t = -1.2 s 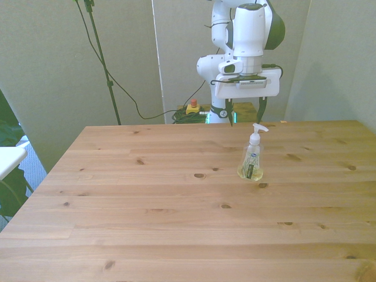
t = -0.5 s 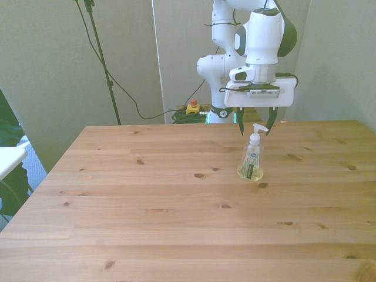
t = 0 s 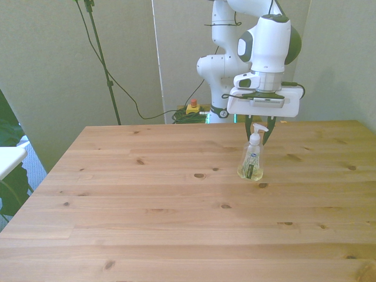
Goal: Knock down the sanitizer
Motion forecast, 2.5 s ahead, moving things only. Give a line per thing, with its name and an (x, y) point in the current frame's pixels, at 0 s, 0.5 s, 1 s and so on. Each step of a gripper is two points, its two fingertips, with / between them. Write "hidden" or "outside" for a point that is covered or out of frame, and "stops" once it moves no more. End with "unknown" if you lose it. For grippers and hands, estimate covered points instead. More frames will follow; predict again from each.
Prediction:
clear sanitizer pump bottle: (252, 157) (252, 157) (256, 183) (259, 203) stops
robot gripper: (250, 144)/(263, 145) (251, 150)/(256, 150) (249, 161)/(251, 161) (252, 177)/(254, 177) (258, 186)/(260, 186) (256, 176)/(258, 176)

